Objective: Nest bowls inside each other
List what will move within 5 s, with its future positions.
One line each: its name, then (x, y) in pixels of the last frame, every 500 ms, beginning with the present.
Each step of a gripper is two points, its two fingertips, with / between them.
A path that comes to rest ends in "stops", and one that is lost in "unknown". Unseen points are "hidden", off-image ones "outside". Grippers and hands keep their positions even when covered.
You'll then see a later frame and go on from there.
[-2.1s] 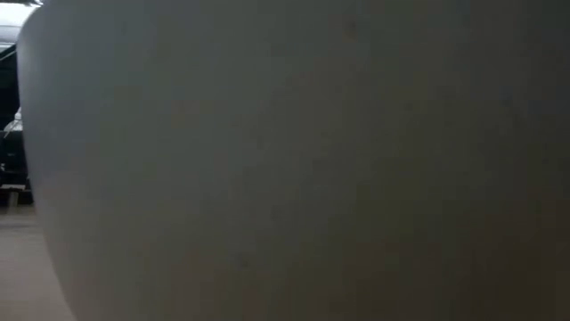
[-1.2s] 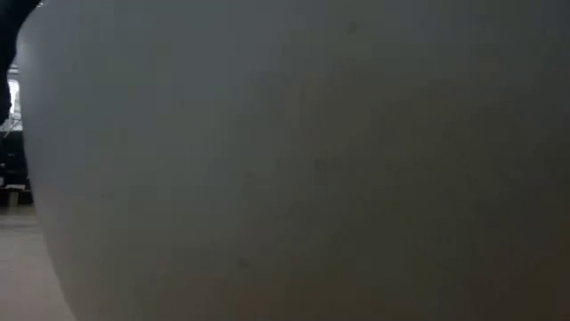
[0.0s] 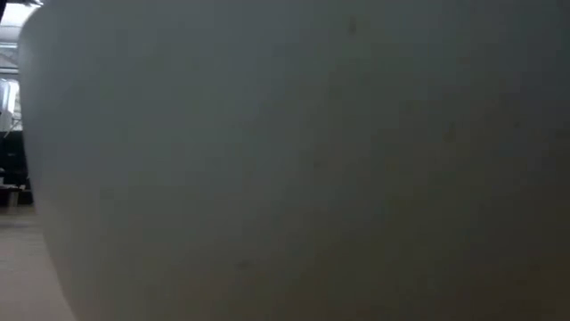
white bowl: (317, 160) (317, 160) (310, 160) (305, 160) stops

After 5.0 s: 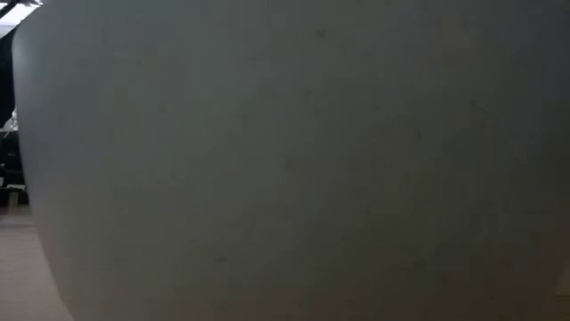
white bowl: (305, 160) (305, 160) (305, 160) (305, 160) (305, 160) (305, 160) (298, 167) (293, 171) stops
red bowl: hidden hidden hidden hidden hidden hidden (313, 58) (311, 103) (310, 134) stops
left gripper: outside outside outside outside outside outside outside (298, 94)/(312, 98) (299, 110)/(314, 115) (301, 138)/(318, 143) (305, 156)/(321, 160)

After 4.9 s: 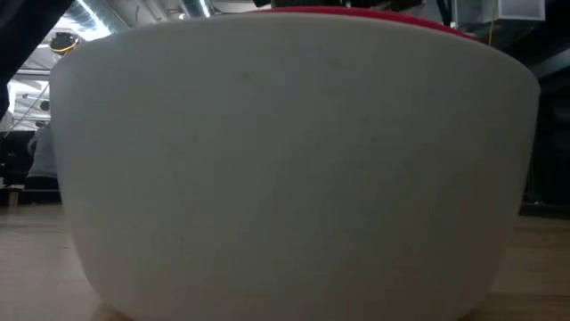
white bowl: (293, 171) (293, 171) (293, 171) (293, 171) (293, 171) (281, 177) (264, 186) (260, 190) stops
green bowl: hidden hidden (253, 22) (285, 28) (324, 36) (293, 62) (266, 88) (261, 112) (260, 132) (259, 152) (258, 164)
left gripper: (303, 160)/(321, 165) (314, 138)/(321, 141) outside outside outside (314, 35)/(313, 41) (282, 59)/(281, 65) (276, 64)/(275, 67) (294, 55)/(289, 51) (312, 46)/(303, 36) (322, 41)/(312, 27)

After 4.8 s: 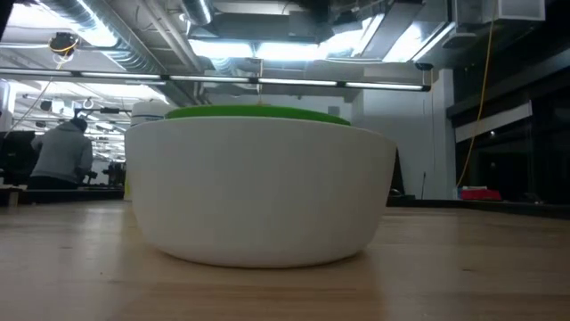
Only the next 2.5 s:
left gripper: (322, 41)/(312, 27) outside outside (135, 46)/(123, 45) (176, 66)/(162, 70) (175, 75)/(161, 78)
right gripper: outside outside outside (498, 9)/(510, 14) (485, 4)/(501, 16) outside

